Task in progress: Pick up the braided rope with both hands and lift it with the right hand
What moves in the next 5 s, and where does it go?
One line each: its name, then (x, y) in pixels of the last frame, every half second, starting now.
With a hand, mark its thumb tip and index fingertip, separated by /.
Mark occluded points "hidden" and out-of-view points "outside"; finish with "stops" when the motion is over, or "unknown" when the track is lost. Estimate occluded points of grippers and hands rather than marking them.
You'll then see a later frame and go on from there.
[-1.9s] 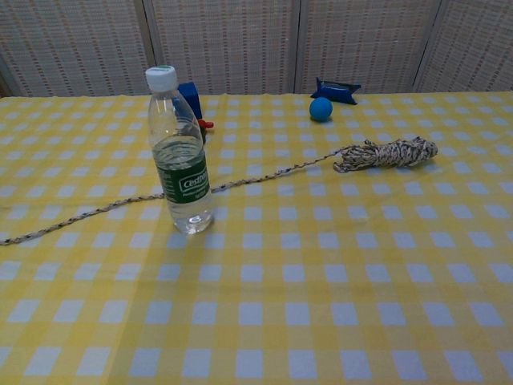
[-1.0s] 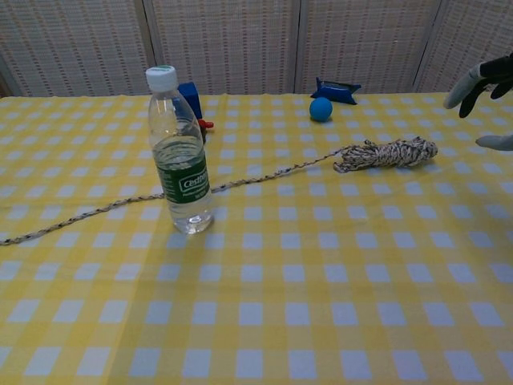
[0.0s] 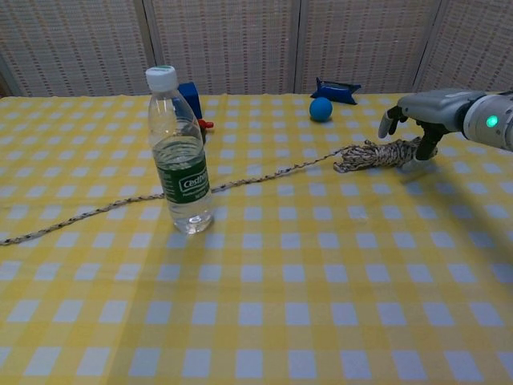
braided rope bundle: (383, 156) (383, 156) (382, 159) (371, 153) (350, 136) (345, 135) (347, 136) (348, 142) stops
left robot hand: outside outside outside outside outside outside (4, 217)/(16, 195) (25, 233)/(35, 212) (30, 242)/(38, 223) (32, 240)/(38, 227) (30, 238)/(36, 232)
right robot hand: (402, 168)/(382, 136) (399, 172)/(382, 144) (394, 171)/(383, 148) (381, 163)/(373, 143) (361, 148)/(353, 126) (356, 145)/(347, 124) (358, 148)/(350, 125) (359, 153)/(350, 130) (360, 155)/(352, 133) stops

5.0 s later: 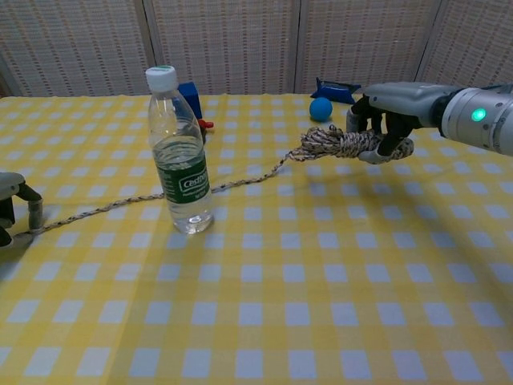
braided rope bundle: (350, 144) (350, 144) (339, 110) (296, 61) (234, 19) (191, 3) (152, 6) (130, 12) (148, 4) (173, 0) (186, 0)
left robot hand: (30, 238)/(36, 232) (30, 234)/(32, 229) (9, 188)/(10, 182) outside outside outside outside outside (45, 12)/(38, 4) (27, 35)/(22, 27) outside
right robot hand: (361, 156)/(353, 134) (361, 155)/(353, 133) (349, 124)/(343, 100) (306, 78)/(306, 50) (242, 34)/(246, 8) (191, 14)/(199, 1) (145, 17)/(155, 0) (125, 25)/(135, 0) outside outside outside

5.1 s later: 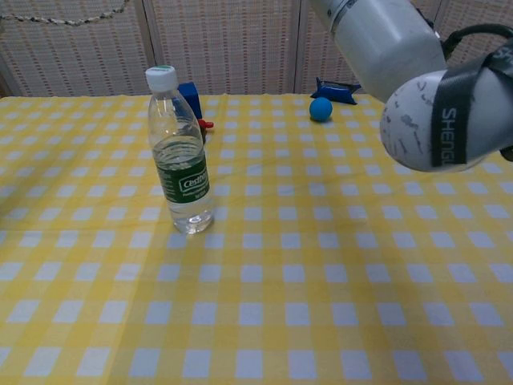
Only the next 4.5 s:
braided rope bundle: (188, 0) (176, 0) (151, 8) (126, 24) (128, 21) (153, 4) (167, 0) (184, 2) (227, 8) (245, 5)
left robot hand: outside outside outside outside outside (35, 50)/(33, 40) (21, 63)/(19, 54) (8, 76)/(12, 69) outside outside
right robot hand: outside outside (143, 15)/(154, 2) (122, 35)/(133, 8) (118, 34)/(131, 7) outside outside outside (219, 14)/(233, 0) (237, 11)/(253, 0)

